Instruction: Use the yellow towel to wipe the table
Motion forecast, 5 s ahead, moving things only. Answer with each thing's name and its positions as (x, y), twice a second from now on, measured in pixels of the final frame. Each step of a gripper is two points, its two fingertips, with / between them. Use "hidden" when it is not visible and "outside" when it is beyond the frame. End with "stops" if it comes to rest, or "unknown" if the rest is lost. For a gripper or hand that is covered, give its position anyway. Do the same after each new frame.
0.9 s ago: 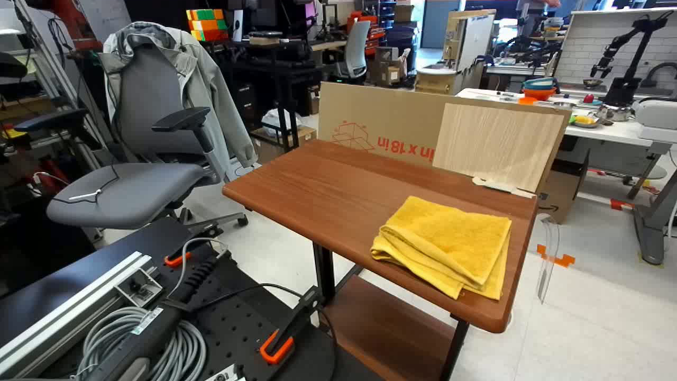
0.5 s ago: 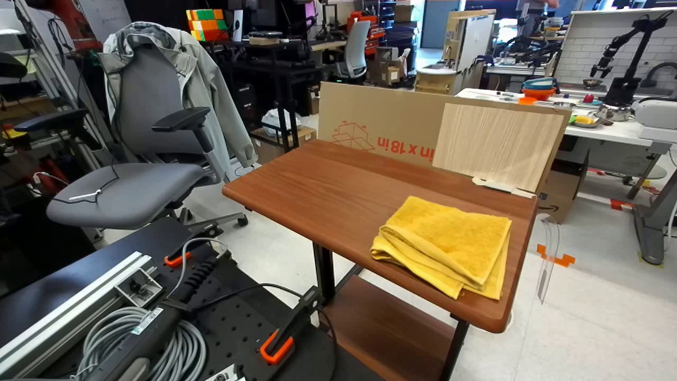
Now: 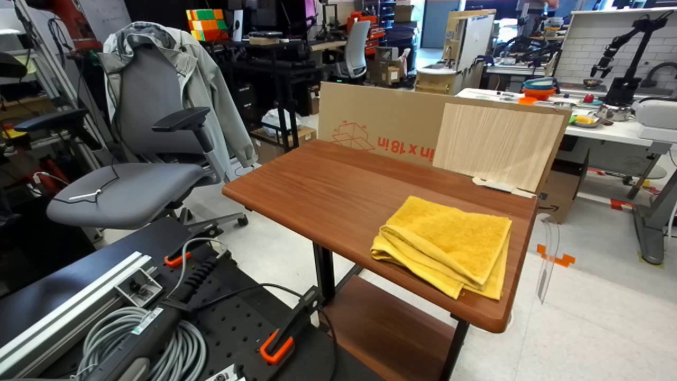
yellow towel: (444, 244) (444, 244) (444, 244) (444, 244) (446, 246) (450, 249) (457, 248) (490, 222) (448, 192) (377, 172) (323, 177)
gripper: outside outside (464, 71)/(426, 54) (447, 118)/(423, 98) (449, 226)/(436, 201) (454, 254)/(441, 226) (458, 253)/(450, 225) (481, 238)/(487, 211) (442, 197)/(450, 174) (374, 181)/(378, 160) (321, 186)/(322, 163)

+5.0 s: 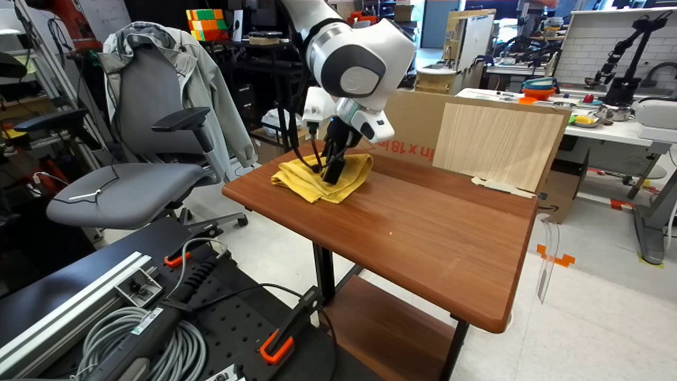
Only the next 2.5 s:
yellow towel: (323, 177) (332, 203) (428, 235) (445, 225) (367, 187) (338, 176)
gripper: (321, 186)/(322, 163) (324, 213)/(321, 186) (426, 252)/(424, 217) (437, 238)/(437, 206) (357, 197)/(358, 172) (321, 153)/(325, 128)

